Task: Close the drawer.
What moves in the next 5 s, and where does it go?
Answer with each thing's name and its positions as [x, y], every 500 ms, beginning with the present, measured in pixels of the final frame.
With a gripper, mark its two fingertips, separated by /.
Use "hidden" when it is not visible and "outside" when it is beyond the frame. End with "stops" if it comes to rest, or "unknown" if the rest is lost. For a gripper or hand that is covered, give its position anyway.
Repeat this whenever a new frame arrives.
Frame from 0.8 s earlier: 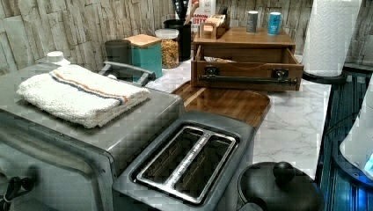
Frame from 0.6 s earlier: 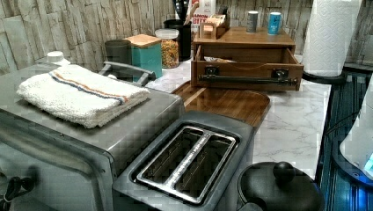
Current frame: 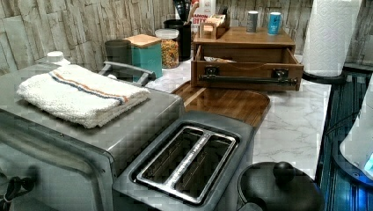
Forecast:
wooden drawer with metal handle: [245, 65] [245, 65] [245, 65] [245, 65] [245, 65] [245, 65] [245, 65] [245, 63] [244, 58] [243, 54] [242, 50]
robot gripper: [184, 20]/[182, 18] [182, 39]/[183, 37] [200, 68]/[200, 65] [225, 89]/[225, 86] [234, 97]/[234, 94] [244, 94]/[244, 90] [262, 94]/[262, 91] [256, 96]/[256, 93] [249, 87]/[250, 84] [243, 78]/[244, 75] [240, 71]/[241, 68]

